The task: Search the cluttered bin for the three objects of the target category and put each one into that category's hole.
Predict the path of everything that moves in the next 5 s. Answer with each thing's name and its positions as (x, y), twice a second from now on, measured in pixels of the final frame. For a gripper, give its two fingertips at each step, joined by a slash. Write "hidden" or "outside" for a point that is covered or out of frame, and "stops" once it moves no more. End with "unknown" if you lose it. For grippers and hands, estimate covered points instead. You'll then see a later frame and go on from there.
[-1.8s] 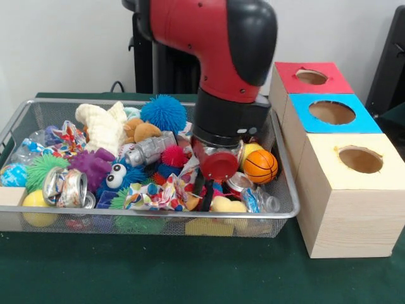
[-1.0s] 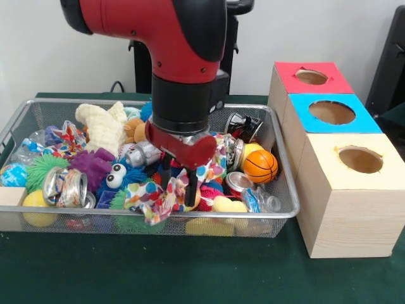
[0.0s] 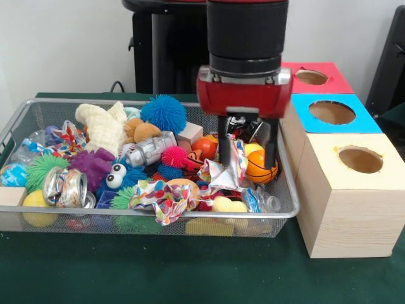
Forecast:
crumpled polka-dot paper with white side: (224, 167) (223, 171) (223, 174) (223, 174) (223, 174) (223, 173) (223, 173) (223, 174) (221, 175) (219, 175) (217, 175)
yellow plush duck: (228, 208) (228, 208) (228, 208) (228, 208) (228, 208) (228, 208) (228, 208) (228, 208) (228, 208) (223, 205) (222, 201)
gripper: (261, 170)/(229, 168) (269, 193)/(240, 193) (268, 205)/(241, 206) (288, 211)/(262, 213) (289, 213)/(263, 216) (275, 202)/(248, 204) (268, 195)/(240, 196) (263, 201)/(237, 202) (262, 205)/(237, 206) (254, 200)/(229, 201) (245, 194)/(221, 195)

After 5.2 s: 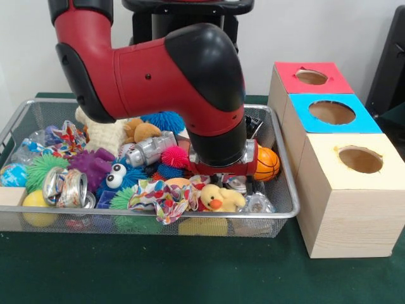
crumpled polka-dot paper with white side: (216, 175) (218, 176) (222, 170) (227, 162) (229, 158) (229, 158) (229, 158) (231, 166) (229, 171) (231, 169) (233, 167)
gripper: (244, 195)/(221, 195) (248, 193)/(226, 194) (257, 193)/(235, 193) (287, 185)/(262, 187) (294, 178)/(268, 176) (274, 172)/(249, 168) (249, 170)/(225, 164) (244, 189)/(222, 181) (240, 196)/(219, 188) (240, 195)/(220, 185) (248, 187)/(229, 178)

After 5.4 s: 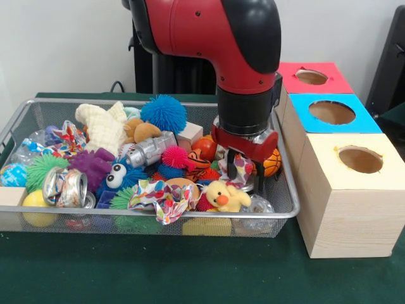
gripper: (250, 188)/(231, 179) (255, 197)/(236, 189) (255, 197)/(237, 188) (270, 191)/(251, 182) (300, 189)/(280, 179) (281, 202)/(262, 191) (254, 200)/(236, 187) (235, 196)/(218, 182) (228, 198)/(213, 184) (231, 200)/(217, 186) (247, 198)/(234, 184)

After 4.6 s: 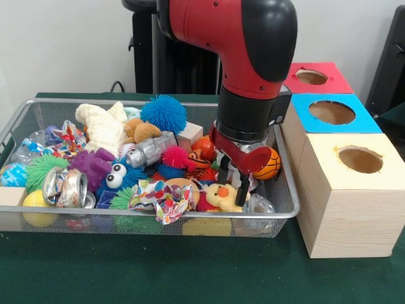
crumpled polka-dot paper with white side: (235, 167) (237, 165) (238, 164) (238, 164) (238, 165) (237, 169) (236, 172) (235, 173) (236, 174) (241, 175) (245, 170)
yellow plush duck: (226, 198) (227, 197) (227, 197) (227, 198) (226, 198) (223, 200) (220, 202) (220, 202) (220, 202) (218, 203) (217, 205)
gripper: (233, 200)/(219, 186) (249, 197)/(236, 184) (260, 198)/(246, 184) (265, 201)/(250, 188) (266, 202)/(251, 189) (260, 208)/(245, 195) (255, 217)/(239, 204) (252, 218)/(237, 205) (250, 218)/(237, 205) (244, 210)/(241, 207) (245, 204)/(245, 204)

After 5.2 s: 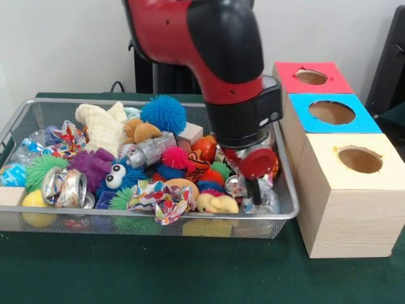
crumpled polka-dot paper with white side: (246, 167) (264, 148) (266, 134) (223, 122) (197, 90) (160, 66) (137, 100) (142, 111) (149, 111) stops
gripper: (249, 201)/(249, 201) (292, 173)/(292, 173) (274, 157)/(274, 157) (229, 147)/(229, 147) (192, 113)/(192, 113) (155, 85)/(155, 85) (109, 74)/(102, 66) (109, 76)/(97, 63) (139, 78)/(125, 65) (173, 93)/(159, 81) (216, 128)/(201, 116)

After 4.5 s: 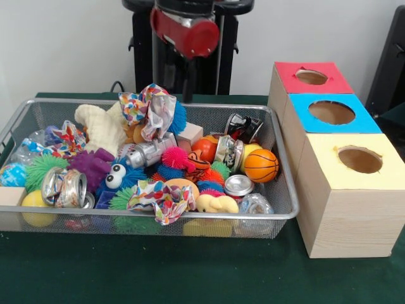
gripper: (172, 92)/(158, 81) (215, 127)/(200, 115) (250, 166)/(234, 154) (243, 189)/(227, 177) (241, 188)/(226, 175) (240, 191)/(226, 179) (242, 190)/(228, 178) (260, 172)/(243, 159) (270, 153)/(251, 140) (261, 162)/(243, 149) (239, 186)/(223, 172)

